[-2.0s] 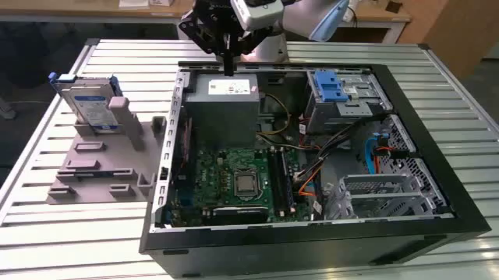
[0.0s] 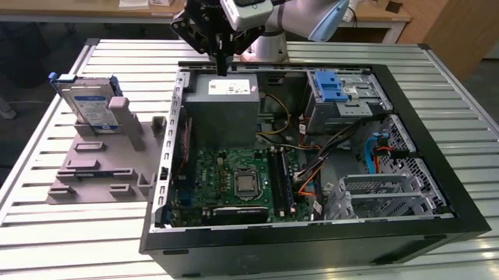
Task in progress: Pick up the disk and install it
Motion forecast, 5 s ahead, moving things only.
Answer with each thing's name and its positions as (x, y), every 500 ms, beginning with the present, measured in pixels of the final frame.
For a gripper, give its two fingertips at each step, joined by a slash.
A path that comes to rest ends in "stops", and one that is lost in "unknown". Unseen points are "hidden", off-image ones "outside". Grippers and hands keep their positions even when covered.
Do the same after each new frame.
black robot gripper: (219, 75)/(225, 75) (218, 75)/(223, 75) (217, 75)/(222, 75) (216, 75)/(221, 75) (214, 75)/(220, 75) (212, 75)/(217, 75) (210, 75)/(215, 75) (208, 75)/(213, 75) (206, 75)/(211, 75) stops

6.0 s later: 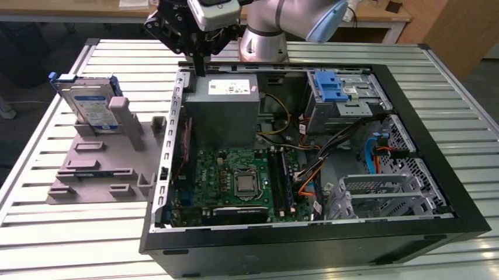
black robot gripper: (198, 75)/(203, 75) (195, 75)/(201, 75) (192, 75)/(198, 75) (189, 75)/(195, 75) (186, 75)/(191, 75) (181, 74)/(187, 74) (176, 73)/(182, 73) (172, 73)/(178, 73) (169, 72)/(174, 72) (166, 72)/(171, 72) (163, 71)/(169, 71)

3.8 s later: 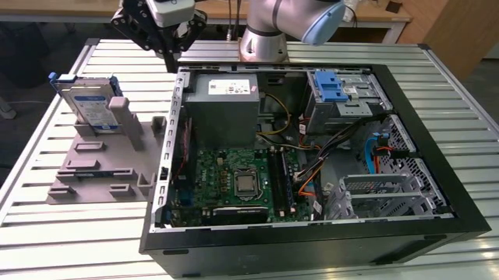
black robot gripper: (170, 72)/(175, 72) (167, 72)/(173, 72) (164, 71)/(170, 71) (161, 70)/(167, 70) (158, 69)/(164, 69) (155, 68)/(161, 68) (152, 67)/(157, 67) (147, 66)/(153, 66) (143, 66)/(149, 66) stops

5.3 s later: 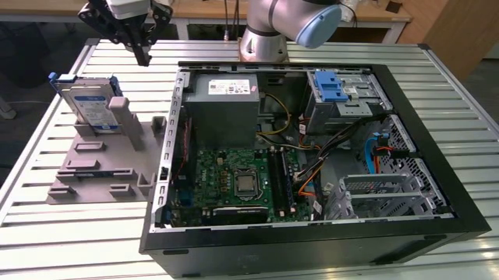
black robot gripper: (140, 65)/(147, 65) (137, 65)/(143, 65) (134, 65)/(139, 65) (130, 65)/(136, 65) (126, 65)/(131, 65) (121, 65)/(127, 65) (117, 65)/(122, 65) (113, 65)/(119, 65) (108, 65)/(114, 65) (103, 65)/(109, 65) (98, 65)/(103, 65)

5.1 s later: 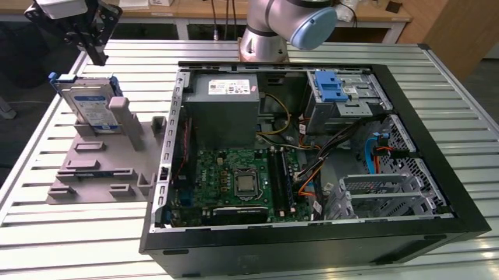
black robot gripper: (97, 65)/(102, 65) (90, 65)/(96, 65) (84, 66)/(90, 66) (79, 66)/(85, 67) (72, 67)/(78, 68) (64, 69)/(69, 69) (59, 70)/(64, 70) stops

